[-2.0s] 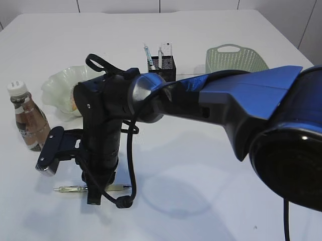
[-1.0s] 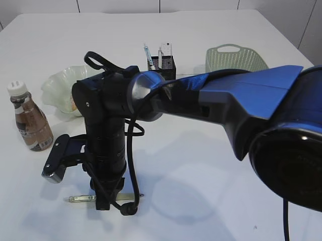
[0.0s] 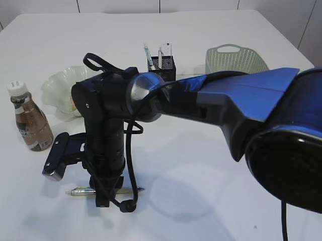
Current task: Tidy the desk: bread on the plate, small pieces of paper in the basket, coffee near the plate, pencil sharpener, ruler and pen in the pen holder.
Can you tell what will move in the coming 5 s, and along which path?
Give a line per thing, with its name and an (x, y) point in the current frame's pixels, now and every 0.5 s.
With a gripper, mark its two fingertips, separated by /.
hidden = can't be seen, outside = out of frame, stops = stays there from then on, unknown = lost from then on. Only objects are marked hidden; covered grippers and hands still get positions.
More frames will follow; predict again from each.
pale yellow-green pen: (105, 191) (104, 191) (92, 163) (84, 107) (88, 50) hidden hidden (165, 1) (171, 8) (173, 24) (169, 29)
robot's right gripper: (114, 196)/(115, 185) (114, 190)/(114, 186) (93, 166)/(95, 163) (89, 111)/(93, 109) (92, 28)/(96, 25) outside outside outside (171, 1)/outside (177, 25)/(180, 24) (172, 27)/(176, 27)

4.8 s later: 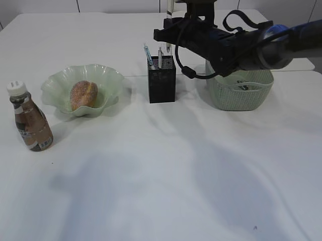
pale yellow-green pen: (170, 27) (167, 33) (165, 39) (165, 41) (161, 70) (159, 73) stops
robot's right gripper: (174, 26)/(177, 25) (171, 41)/(174, 41) (169, 48)/(172, 48) (169, 49)/(173, 48) (165, 50)/(174, 48) (167, 52)/(176, 50) (178, 17)/(189, 15) outside outside outside outside

